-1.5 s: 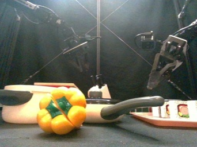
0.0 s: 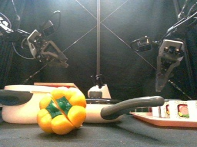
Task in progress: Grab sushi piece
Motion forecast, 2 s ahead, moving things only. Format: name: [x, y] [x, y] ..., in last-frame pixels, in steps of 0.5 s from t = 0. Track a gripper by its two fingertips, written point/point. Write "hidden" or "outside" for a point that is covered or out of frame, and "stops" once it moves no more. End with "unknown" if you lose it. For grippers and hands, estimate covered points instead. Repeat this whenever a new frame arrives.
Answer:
left gripper: [66, 66]/[67, 62] [65, 67]/[65, 61] [63, 68]/[64, 61] [62, 69]/[63, 62] [62, 69]/[63, 62]
right gripper: [159, 92]/[157, 90] [166, 102]/[156, 101] [167, 108]/[154, 106] [165, 110]/[154, 108] [163, 111]/[154, 109]

